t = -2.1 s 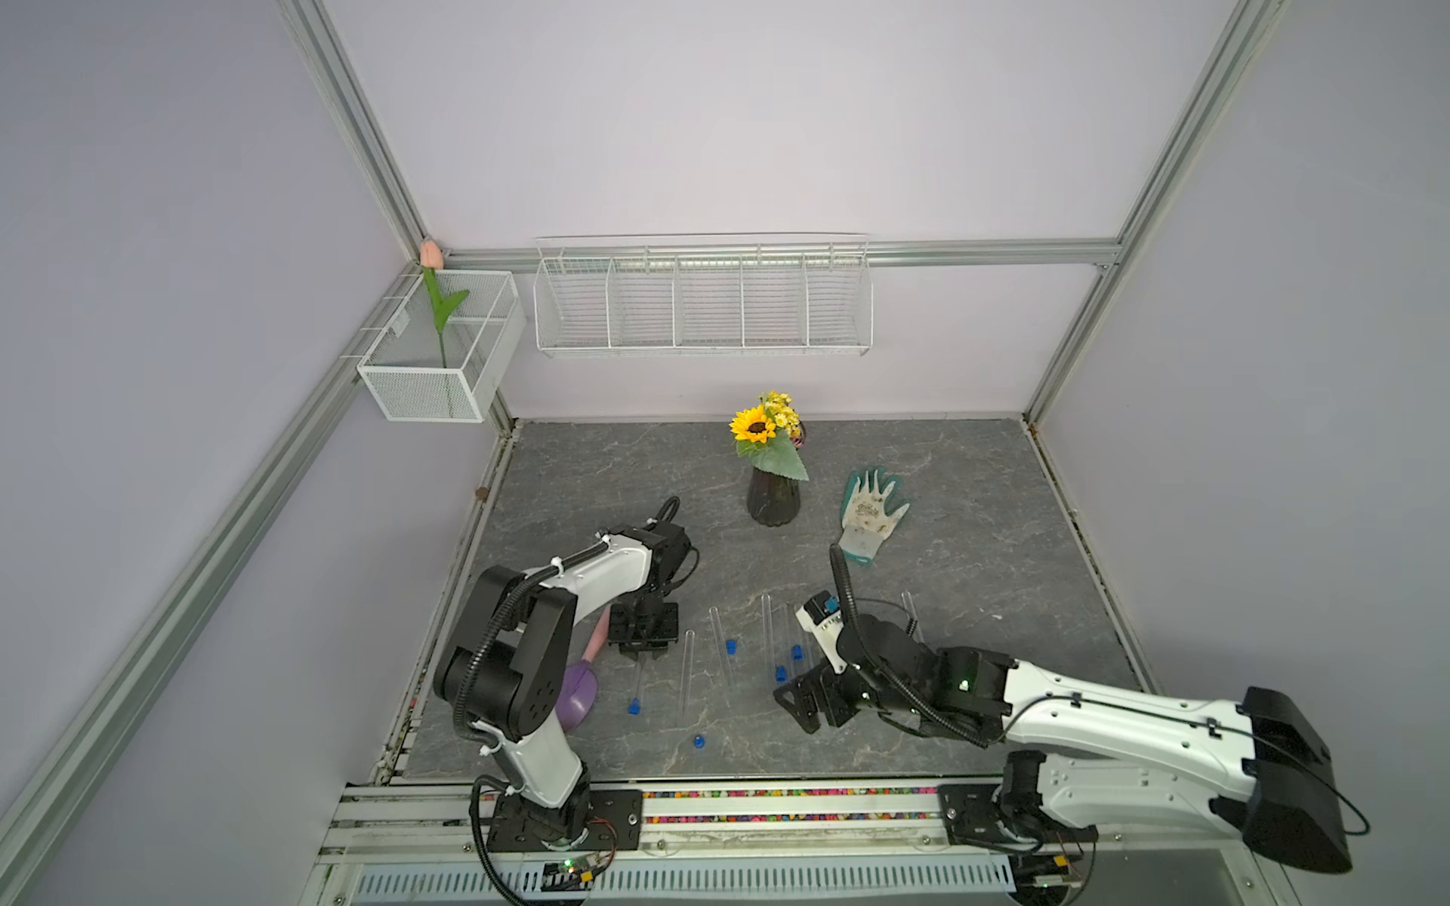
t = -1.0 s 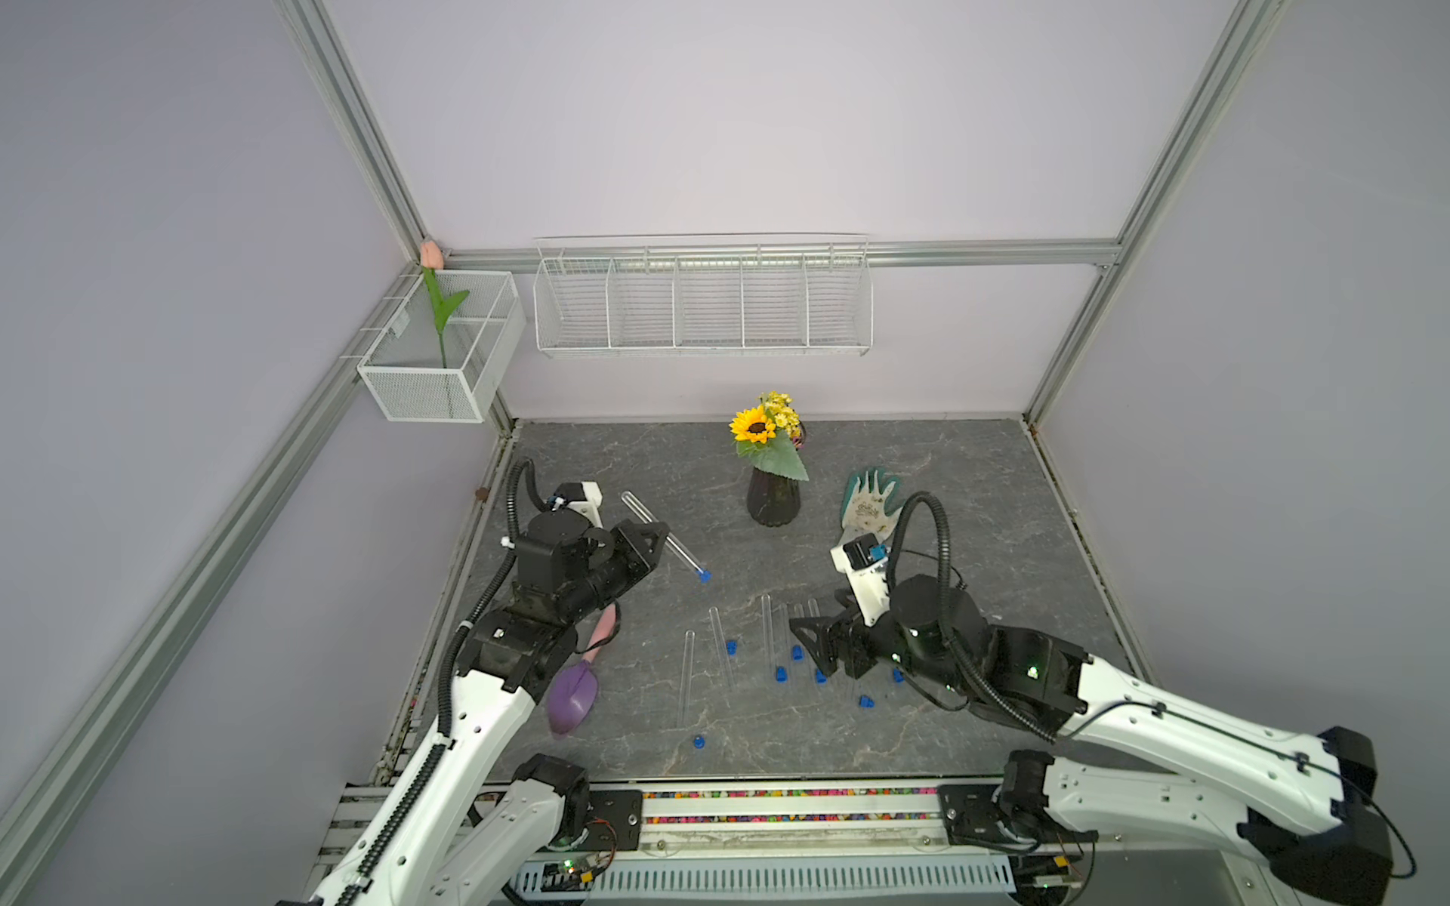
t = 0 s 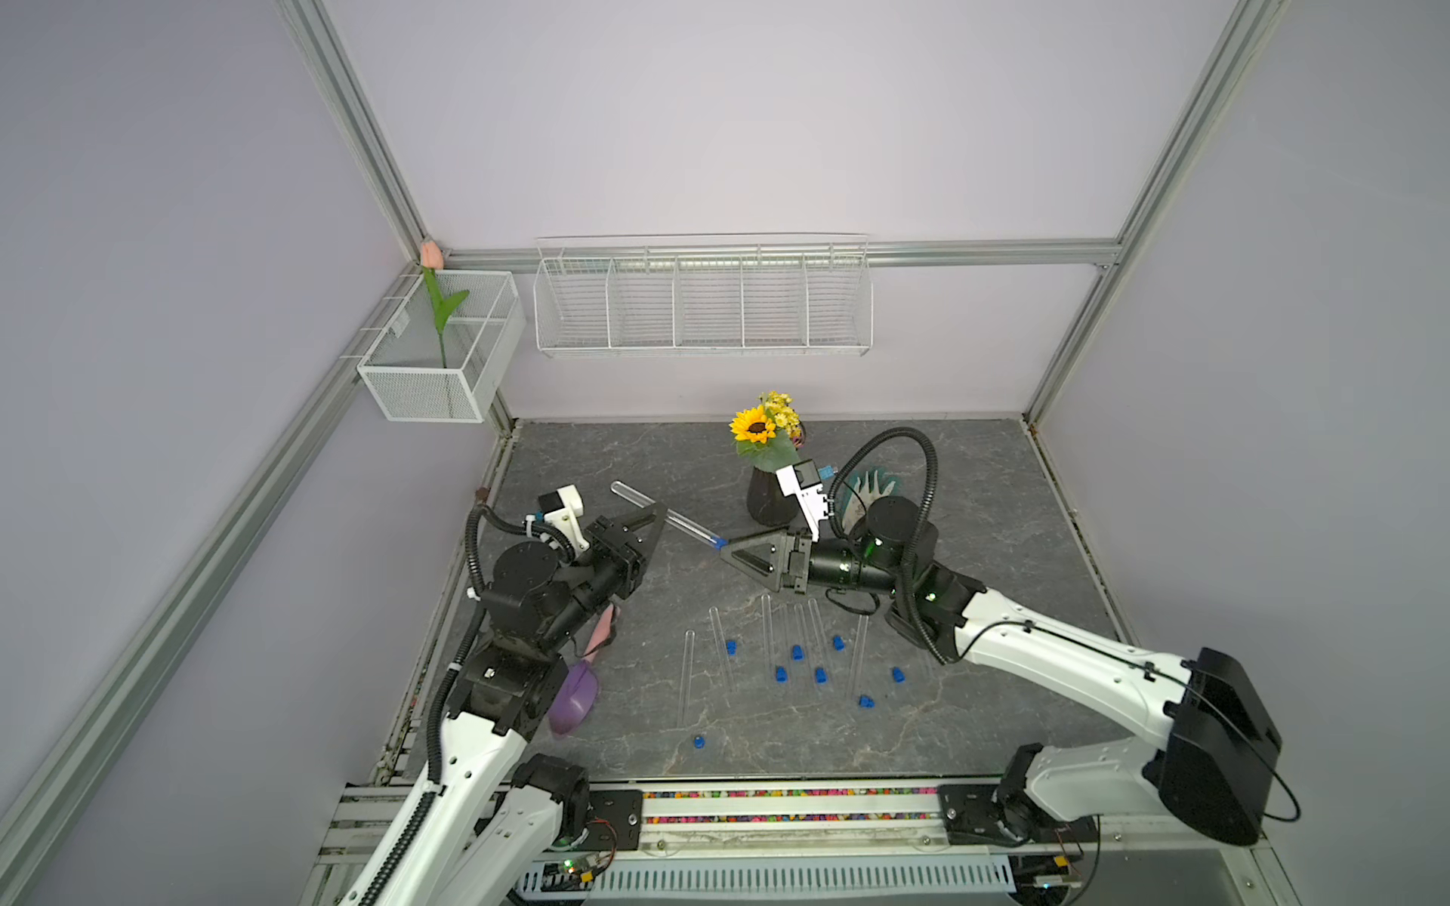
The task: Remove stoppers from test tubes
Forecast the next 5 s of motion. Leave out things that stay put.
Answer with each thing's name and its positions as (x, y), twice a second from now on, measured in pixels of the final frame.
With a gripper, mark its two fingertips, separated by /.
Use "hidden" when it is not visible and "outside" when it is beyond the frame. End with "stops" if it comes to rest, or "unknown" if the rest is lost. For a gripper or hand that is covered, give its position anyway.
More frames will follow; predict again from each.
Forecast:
clear test tube: (664, 512) (664, 512) (663, 512) (658, 514) (650, 522) (649, 536) (648, 574) (647, 619) (653, 636) stops
blue stopper: (718, 541) (718, 541) (718, 541) hidden hidden hidden hidden hidden hidden hidden (648, 713)
left gripper: (657, 505)/(666, 514) (657, 505)/(666, 514) (657, 505)/(666, 514) (653, 507)/(662, 516) (643, 516)/(653, 523) (642, 526)/(653, 534) (642, 565)/(654, 569) (640, 613)/(653, 612) (645, 628)/(658, 628) stops
right gripper: (718, 544)/(750, 571) (713, 539)/(718, 548) (712, 539)/(716, 548) (717, 543)/(721, 552) (732, 563)/(735, 571) (746, 583)/(749, 589) (743, 613)/(747, 619) (699, 652)/(704, 659) (665, 666)/(670, 673) (652, 676)/(658, 685) (643, 694)/(654, 705)

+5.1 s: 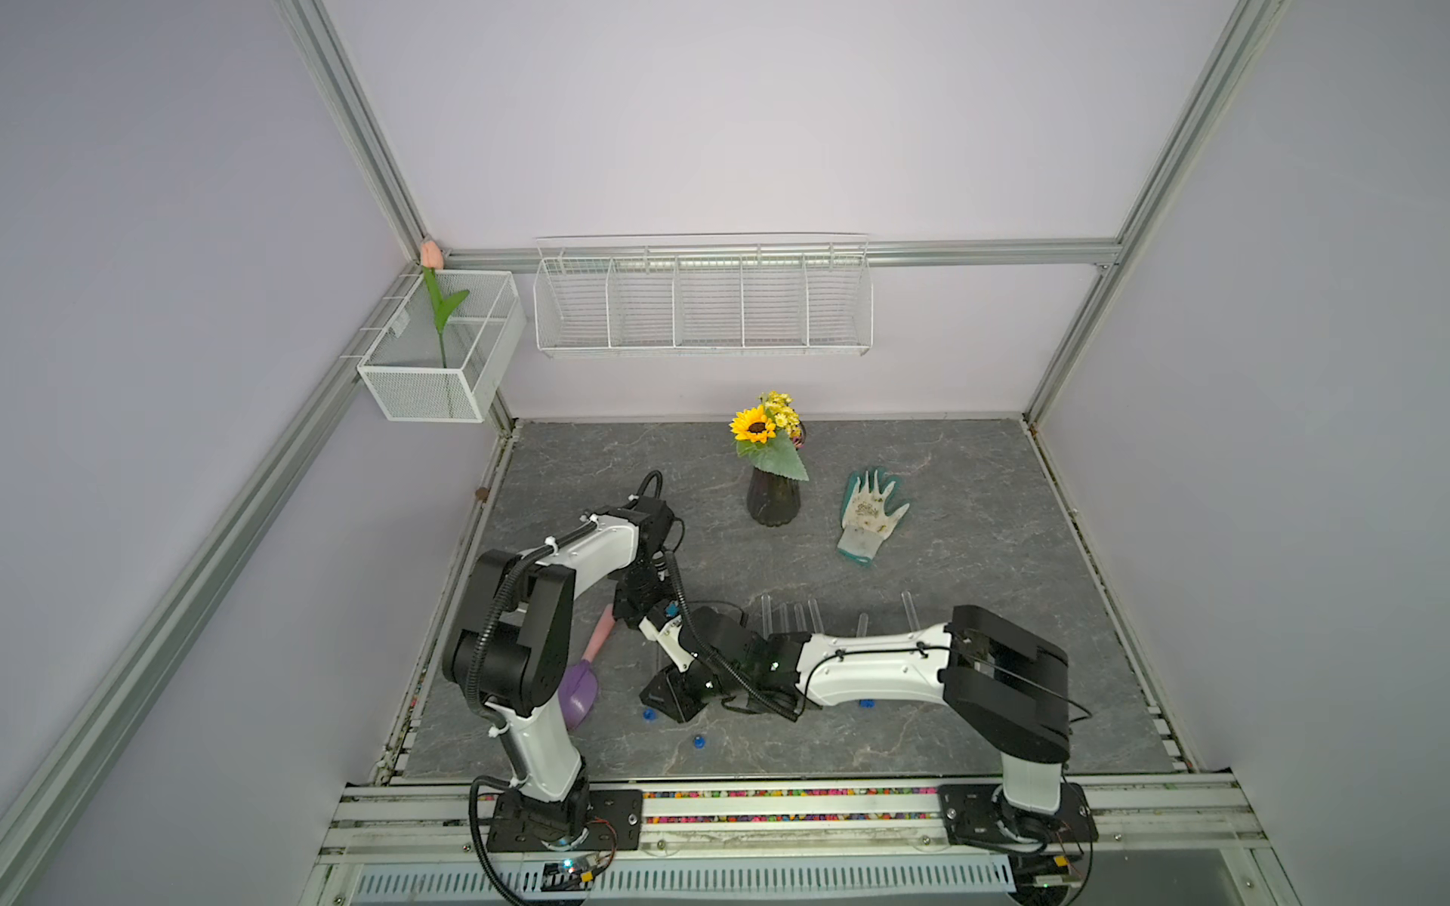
left gripper: (646, 630)/(659, 630) (639, 627)/(668, 627) (634, 614)/(673, 609) (641, 580)/(677, 575) (650, 546)/(669, 572) (655, 521)/(663, 561) (644, 488)/(657, 533) (625, 491)/(644, 538) (615, 497)/(636, 545) (589, 515)/(614, 562) (575, 533)/(604, 579)
right gripper: (641, 698)/(652, 709) (655, 689)/(686, 720) (666, 673)/(705, 709) (745, 652)/(782, 698) (822, 619)/(852, 666) (841, 557)/(857, 595) (804, 516)/(829, 554) (802, 501)/(818, 540) (849, 478)/(863, 517) (946, 488)/(947, 525) (960, 519)/(956, 553)

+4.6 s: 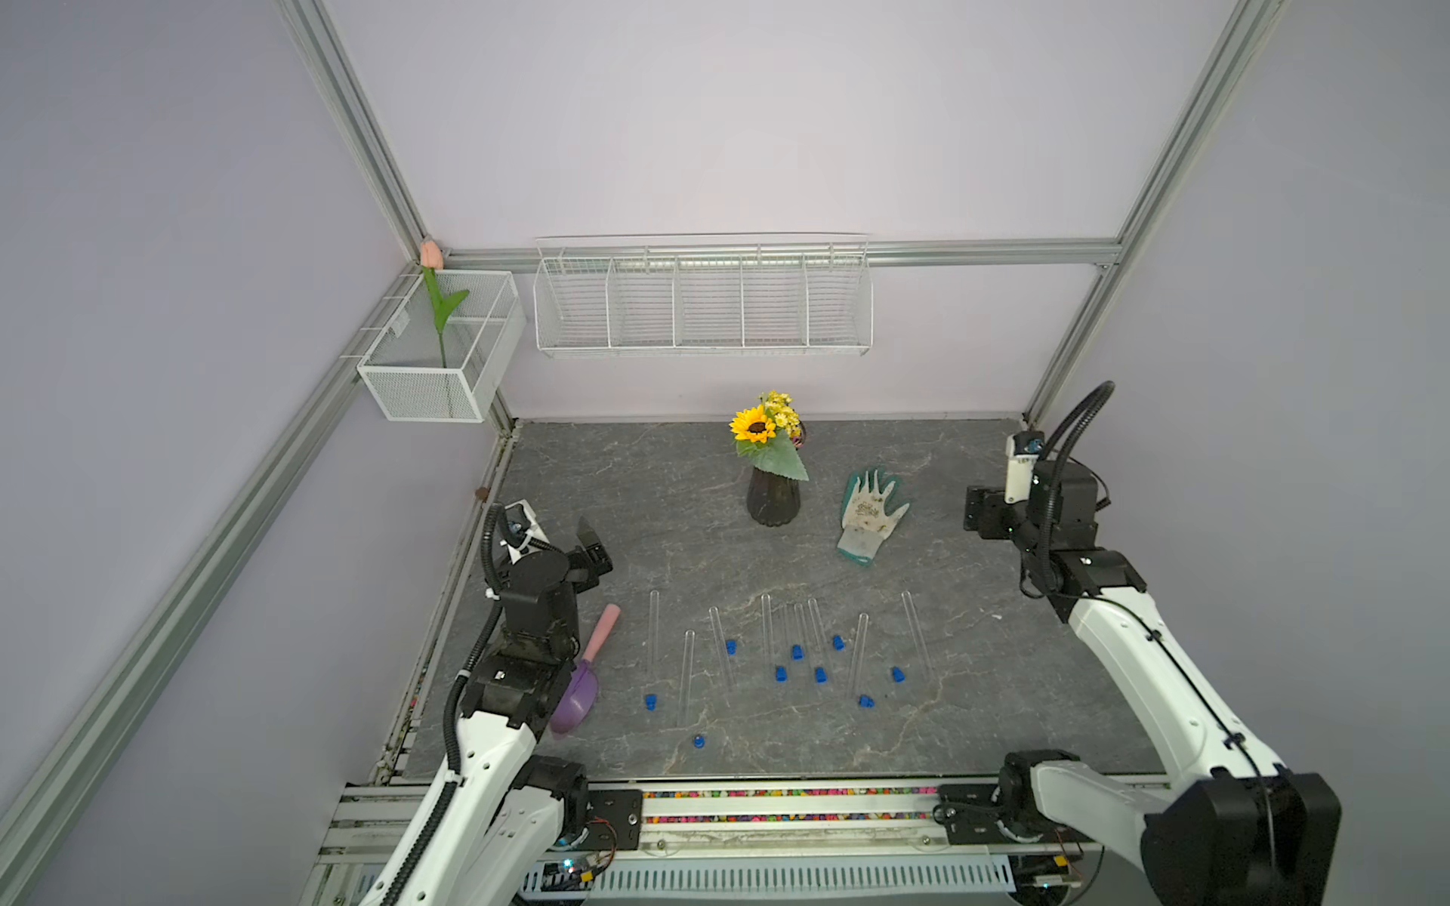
right gripper: (967, 492)/(965, 528) (958, 525)/(954, 559) (940, 525)/(940, 559) (936, 527)/(938, 561) (934, 528)/(936, 562) (928, 524)/(932, 558) (927, 538)/(933, 573) stops

